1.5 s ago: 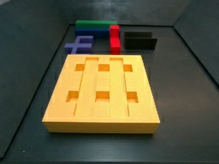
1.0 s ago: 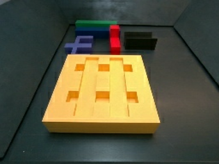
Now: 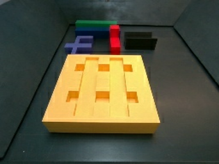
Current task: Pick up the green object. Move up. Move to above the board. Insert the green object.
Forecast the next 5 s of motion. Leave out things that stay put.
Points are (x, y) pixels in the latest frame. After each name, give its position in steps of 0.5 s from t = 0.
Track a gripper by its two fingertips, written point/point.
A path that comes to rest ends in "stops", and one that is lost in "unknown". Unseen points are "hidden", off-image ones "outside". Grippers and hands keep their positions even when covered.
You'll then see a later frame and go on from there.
robot gripper: (108, 1)/(108, 0) (105, 8)/(106, 5) (103, 15)/(103, 9) (101, 21)/(102, 14) (100, 26)/(100, 19) (99, 27)/(99, 21) (98, 27)/(98, 23) (98, 27)/(98, 23) (98, 27)/(98, 23) (98, 26)/(99, 23) (100, 25)/(100, 22)

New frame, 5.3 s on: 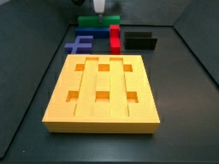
green bar: (99, 21) (98, 1) hidden hidden hidden hidden hidden hidden (93, 12) (83, 39) (85, 55)
robot gripper: (101, 23)/(101, 20) (99, 2)/(100, 0) outside outside outside outside outside outside outside (96, 34)/(70, 34) (97, 50)/(74, 50)

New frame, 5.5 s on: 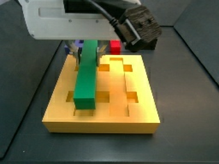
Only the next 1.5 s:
green bar: (88, 71) (88, 75) (87, 79) (87, 81)
robot gripper: (98, 66)/(78, 66) (98, 70)/(79, 70) (97, 74)/(79, 73) (97, 76)/(79, 76)

